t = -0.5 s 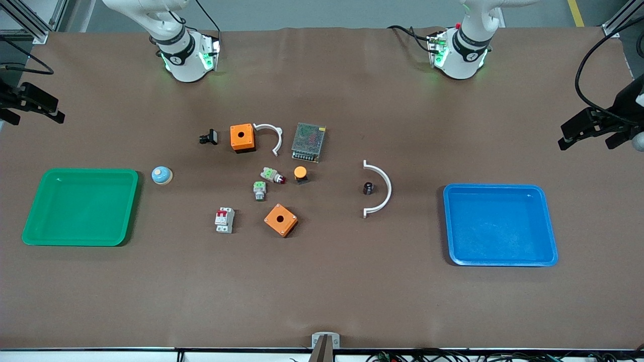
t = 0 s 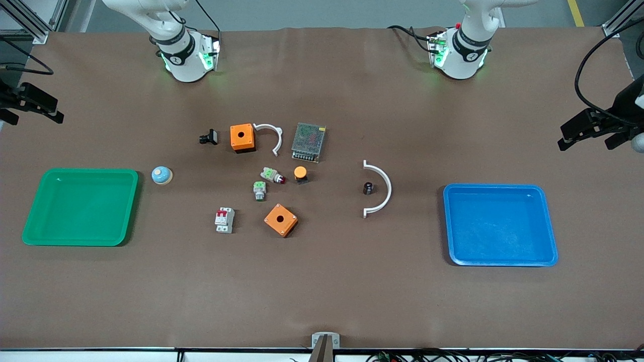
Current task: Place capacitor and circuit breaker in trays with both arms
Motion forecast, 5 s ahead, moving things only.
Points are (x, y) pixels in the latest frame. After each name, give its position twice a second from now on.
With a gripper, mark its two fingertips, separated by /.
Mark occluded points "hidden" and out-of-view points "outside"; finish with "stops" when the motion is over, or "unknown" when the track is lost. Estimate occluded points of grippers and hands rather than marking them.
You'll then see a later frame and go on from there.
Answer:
white and red circuit breaker: (224, 219) (224, 219) (224, 219) (224, 219) (224, 219) (224, 219) (224, 219) (224, 219) (207, 220) (146, 218) (89, 209)
robot's left gripper: (561, 148)/(605, 146) (529, 152)/(567, 152) (443, 175)/(476, 173) (379, 195)/(409, 190) (358, 193)/(386, 187) (355, 190)/(381, 185) (353, 187)/(379, 184) (355, 190)/(374, 187) (359, 190)/(372, 188) (361, 192)/(370, 190) (371, 193)/(381, 192)
robot's right gripper: (19, 121)/(61, 120) (16, 121)/(58, 120) (42, 161)/(80, 160) (101, 180)/(133, 181) (171, 198)/(201, 200) (195, 215)/(223, 216) (209, 221)/(236, 221) (214, 224)/(235, 224) (214, 222)/(225, 224) (139, 223)/(150, 226) (76, 212)/(87, 214)

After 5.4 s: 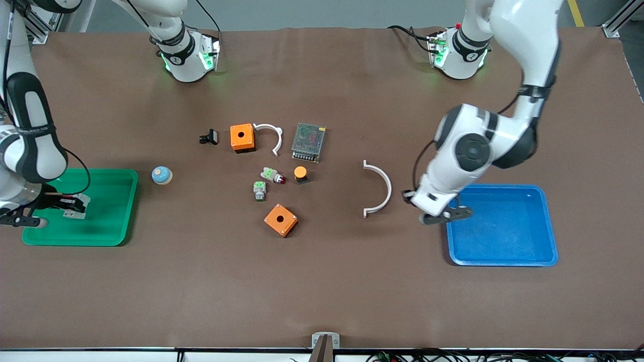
small black capacitor: (409, 197) (473, 213) (485, 217) (494, 223) (494, 228) stops
robot's left gripper: (413, 202)/(424, 201) (470, 217)/(480, 215) (489, 218)/(500, 216) (493, 224)/(503, 223) (496, 230)/(506, 228) (490, 231)/(500, 230) (488, 231)/(498, 229) (500, 221)/(529, 214) (527, 180)/(563, 174) (539, 152)/(579, 149) (563, 142)/(605, 138)
robot's right gripper: (71, 209)/(82, 210) (81, 207)/(91, 208) (63, 212)/(88, 212) (66, 218)/(94, 217) (86, 198)/(118, 199) (58, 175)/(94, 176) (42, 171)/(80, 172) (39, 171)/(77, 172) (36, 148)/(75, 148) (29, 122)/(69, 122) (26, 124)/(67, 124)

